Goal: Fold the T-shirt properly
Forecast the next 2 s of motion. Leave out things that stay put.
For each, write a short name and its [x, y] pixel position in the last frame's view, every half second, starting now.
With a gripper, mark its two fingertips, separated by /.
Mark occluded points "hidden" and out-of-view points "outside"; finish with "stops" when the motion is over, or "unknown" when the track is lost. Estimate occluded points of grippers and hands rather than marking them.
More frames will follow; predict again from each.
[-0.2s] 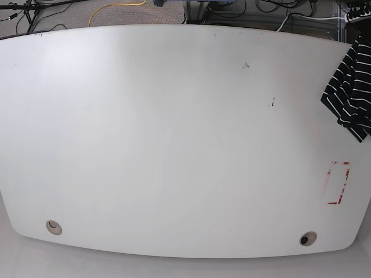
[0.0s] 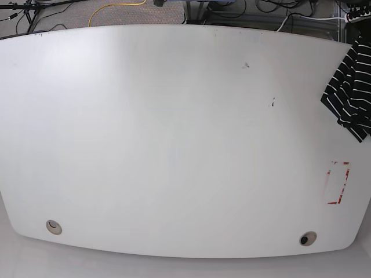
robot's left gripper: outside outside [252, 4]/[249, 4] [254, 15]/[248, 14] unknown
robot's right gripper: outside outside outside outside/[128, 1] unknown

